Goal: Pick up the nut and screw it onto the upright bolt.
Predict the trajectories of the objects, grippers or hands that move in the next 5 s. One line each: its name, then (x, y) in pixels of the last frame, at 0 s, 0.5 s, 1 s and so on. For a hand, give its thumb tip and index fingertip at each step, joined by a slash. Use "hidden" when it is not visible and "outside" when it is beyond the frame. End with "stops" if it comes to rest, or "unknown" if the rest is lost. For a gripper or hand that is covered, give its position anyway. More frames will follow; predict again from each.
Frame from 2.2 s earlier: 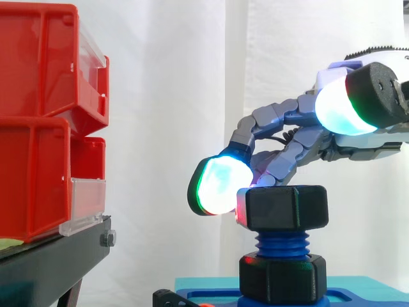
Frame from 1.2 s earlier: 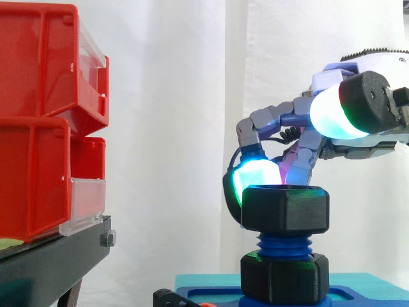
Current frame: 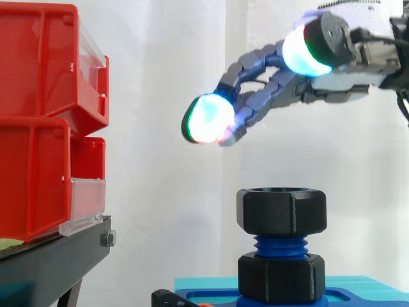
five-fingered robot hand: (286, 58)/(195, 139) (301, 92)/(190, 167) (312, 107)/(193, 187) (322, 108)/(201, 202) (320, 114)/(244, 213) (315, 120)/(295, 223) (306, 88)/(257, 195) (296, 62)/(209, 173) (294, 79)/(190, 193) (300, 113)/(195, 229) (301, 121)/(218, 240)

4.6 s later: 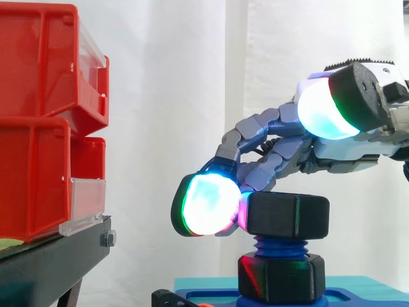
five-fingered robot hand: (302, 116)/(198, 232) (301, 122)/(223, 242) (295, 138)/(280, 234) (288, 102)/(267, 194) (292, 92)/(214, 188) (299, 95)/(186, 192) (307, 117)/(204, 216) (305, 125)/(237, 225) (302, 129)/(277, 222) (299, 101)/(241, 193) (295, 66)/(185, 158)

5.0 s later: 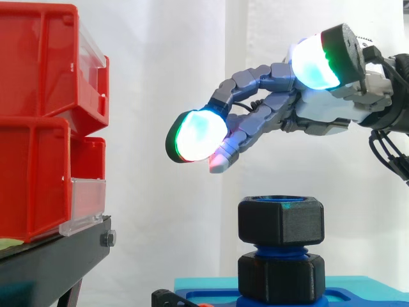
five-fingered robot hand: (295, 66)/(185, 158) (309, 106)/(188, 202) (318, 121)/(209, 228) (314, 123)/(235, 235) (308, 125)/(274, 229) (302, 106)/(255, 204) (295, 73)/(197, 167) (309, 112)/(193, 201) (314, 142)/(222, 234) (309, 149)/(276, 237) (300, 138)/(284, 226)

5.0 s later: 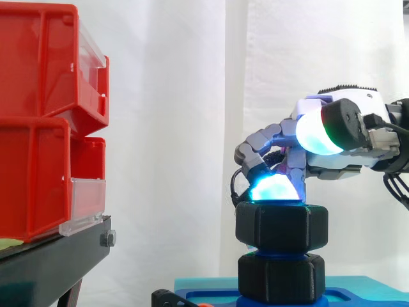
five-fingered robot hand: (300, 138)/(284, 226) (286, 78)/(198, 168) (295, 91)/(214, 189) (305, 104)/(230, 209) (304, 108)/(229, 212) (300, 109)/(224, 210) (299, 113)/(233, 211) (300, 119)/(251, 212) (300, 125)/(270, 213) (293, 144)/(263, 225) (287, 139)/(223, 212)

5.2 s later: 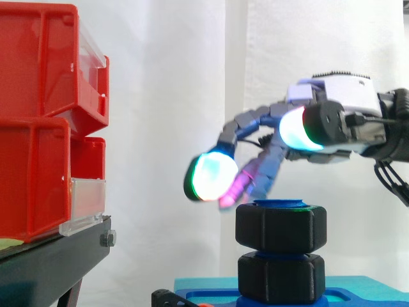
black hex nut: (281, 228) (281, 228) (282, 228) (284, 226) (287, 226) (290, 226) (286, 228) (282, 230) stops
five-fingered robot hand: (282, 131)/(201, 198) (284, 118)/(188, 188) (294, 129)/(194, 204) (309, 155)/(212, 236) (318, 169)/(226, 255) (315, 163)/(234, 254) (306, 152)/(251, 243) (286, 138)/(270, 217) (267, 51)/(202, 141) (278, 23)/(166, 119) (297, 68)/(170, 162)

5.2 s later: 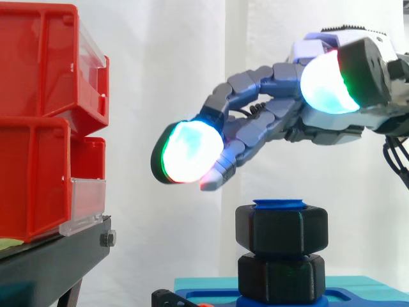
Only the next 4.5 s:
five-fingered robot hand: (304, 86)/(171, 179) (314, 115)/(181, 206) (315, 121)/(185, 211) (313, 125)/(196, 216) (310, 130)/(215, 222) (307, 135)/(242, 226) (307, 149)/(273, 232) (305, 145)/(289, 219) (301, 107)/(240, 184) (311, 92)/(207, 181)

